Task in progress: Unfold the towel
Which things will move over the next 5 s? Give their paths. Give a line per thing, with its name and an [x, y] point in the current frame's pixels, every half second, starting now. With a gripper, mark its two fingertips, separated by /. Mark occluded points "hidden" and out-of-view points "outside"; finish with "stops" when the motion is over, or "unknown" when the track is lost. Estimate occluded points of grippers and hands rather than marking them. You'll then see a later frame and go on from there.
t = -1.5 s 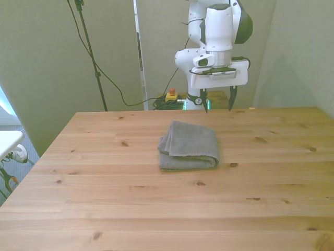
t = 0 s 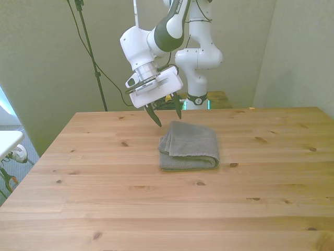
gray towel: [189, 147] [189, 147] [189, 147] [189, 147] [192, 146] [194, 145] [197, 144] [224, 143] [223, 144] [224, 145] [225, 146]
gripper: [161, 124]/[179, 117] [169, 131]/[188, 124] [172, 134]/[190, 127] [175, 133]/[189, 128] [179, 131]/[187, 128] [184, 125]/[184, 124] [215, 117]/[215, 117] [250, 112]/[250, 112] [247, 115]/[248, 115] [244, 117]/[252, 113] [241, 120]/[258, 111]

